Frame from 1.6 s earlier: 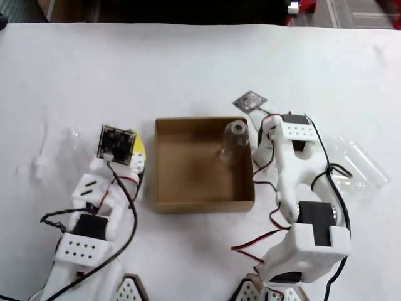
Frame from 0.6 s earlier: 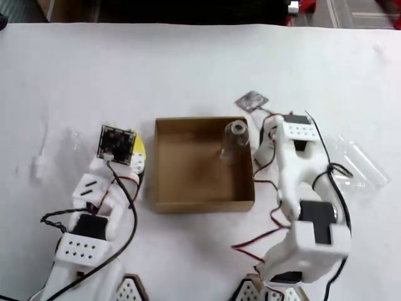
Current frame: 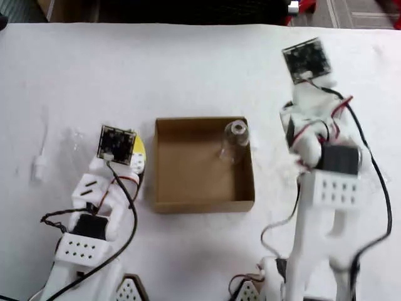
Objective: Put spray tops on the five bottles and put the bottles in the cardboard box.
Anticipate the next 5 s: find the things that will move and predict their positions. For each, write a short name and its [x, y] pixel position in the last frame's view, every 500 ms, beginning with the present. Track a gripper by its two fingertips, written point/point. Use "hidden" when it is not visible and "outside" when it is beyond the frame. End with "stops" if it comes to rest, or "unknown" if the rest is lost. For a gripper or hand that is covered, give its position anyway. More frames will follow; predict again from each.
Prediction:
white spray top: hidden hidden hidden [247, 74] [247, 76] [248, 78] [250, 77] [246, 76] [244, 86] [243, 100] [237, 112]
right gripper: [291, 105]/[305, 102] [271, 91]/[288, 87] [251, 76]/[270, 72] [235, 65]/[256, 61] [236, 67]/[256, 63] [237, 69]/[257, 65] [239, 67]/[260, 64] [235, 66]/[255, 63] [233, 79]/[252, 76] [232, 93]/[250, 89] [227, 104]/[244, 100]

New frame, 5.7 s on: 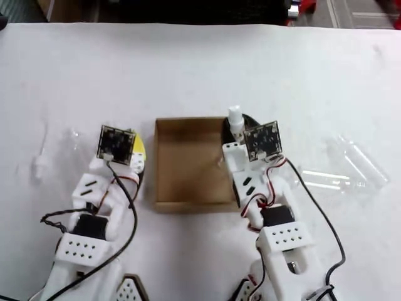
white spray top: [236, 124] [241, 132] [243, 132] [241, 132] [241, 132] [241, 132] [241, 132] [241, 132] [241, 132] hidden [247, 120]
small clear bottle: [232, 146] [235, 149] [236, 150] [235, 151] [235, 151] [235, 151] [235, 151] [235, 151] [235, 150] [237, 148] [239, 140]
right gripper: [227, 117]/[243, 114] [229, 117]/[255, 110] [236, 115]/[264, 107] [242, 145]/[276, 138] [265, 144]/[298, 142] [288, 144]/[321, 146] [311, 143]/[343, 150] [265, 149]/[296, 145] [235, 151]/[265, 141] [227, 149]/[256, 139] [228, 145]/[249, 137]

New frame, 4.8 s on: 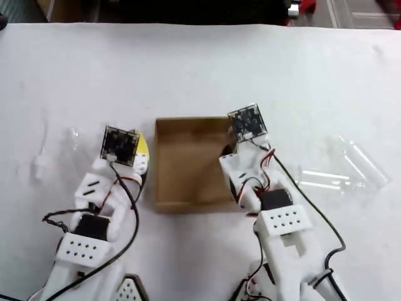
white spray top: [247, 120] [238, 121] [231, 121] [229, 120] [227, 118] [230, 114] [233, 112] [236, 113] stops
small clear bottle: [239, 140] [233, 139] [228, 138] [226, 137] [225, 136] [226, 132] [229, 130] [231, 131] stops
right gripper: [228, 145]/[249, 138] [222, 146]/[243, 138] [218, 146]/[239, 138] [217, 144]/[238, 136] [217, 141]/[238, 133] [220, 137]/[241, 130] [222, 134]/[243, 127] [223, 134]/[245, 127] [225, 135]/[257, 125] [268, 138]/[300, 134] [321, 142]/[350, 147]

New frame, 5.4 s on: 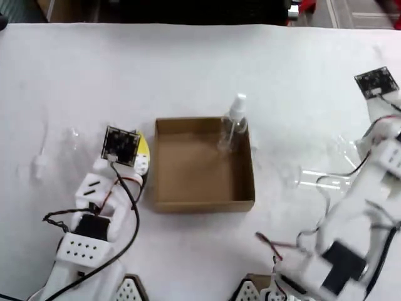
clear plastic bottle: [359, 163] [359, 163] [359, 163] [359, 163] [359, 163] [363, 163] [390, 130] hidden [373, 104] [368, 125] [359, 150]
left gripper: [134, 130]/[139, 131] [134, 130]/[139, 131] [134, 130]/[139, 131] [134, 130]/[139, 131] [134, 130]/[139, 131] [134, 130]/[139, 131] [115, 135]/[120, 135] [110, 136]/[114, 136] stops
right gripper: [363, 145]/[390, 156] [356, 150]/[385, 157] [349, 154]/[379, 157] [344, 157]/[373, 158] [346, 159]/[370, 155] [351, 160]/[374, 154] [373, 130]/[395, 124] outside [353, 114]/[390, 105] [344, 130]/[385, 125] [335, 154]/[381, 151]

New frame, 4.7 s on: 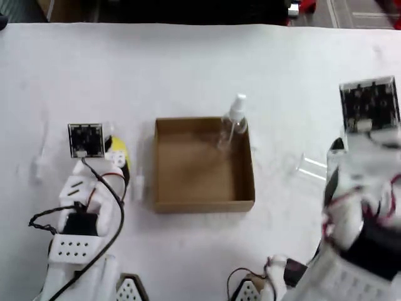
clear plastic bottle: [365, 135] [355, 160] [341, 181] [331, 195] [332, 196] [327, 193] [309, 180] [271, 148] [231, 127] [197, 136] [187, 121]
right gripper: [340, 139]/[382, 135] [332, 164]/[380, 162] [317, 180]/[369, 181] [305, 192]/[359, 193] [306, 190]/[360, 195] [302, 187]/[355, 192] [283, 178]/[334, 176] [248, 150]/[292, 136] [212, 129]/[249, 112] [178, 140]/[211, 123] [171, 123]/[201, 113]

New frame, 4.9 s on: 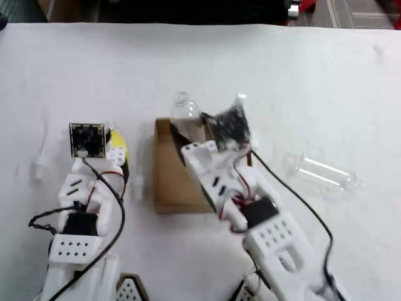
clear plastic bottle: [188, 121] [182, 121] [177, 121] [174, 122] [172, 121] [172, 120] hidden [177, 144] [175, 142] [174, 147] [174, 150]
cardboard box: [204, 165] [204, 165] [204, 165] [200, 163] [196, 163] stops
left gripper: [108, 130]/[113, 130] [111, 130]/[115, 130] [113, 130]/[117, 130] [114, 130]/[118, 130] [114, 130]/[118, 130] [114, 130]/[118, 130] [114, 130]/[118, 130] [102, 130]/[106, 130] [97, 130]/[101, 130] stops
right gripper: [172, 124]/[202, 113] [167, 123]/[197, 113] [162, 123]/[191, 113] [160, 123]/[188, 113] [159, 122]/[189, 111] [160, 118]/[194, 106] [161, 107]/[197, 95] [158, 115]/[192, 102] [152, 125]/[184, 111] stops

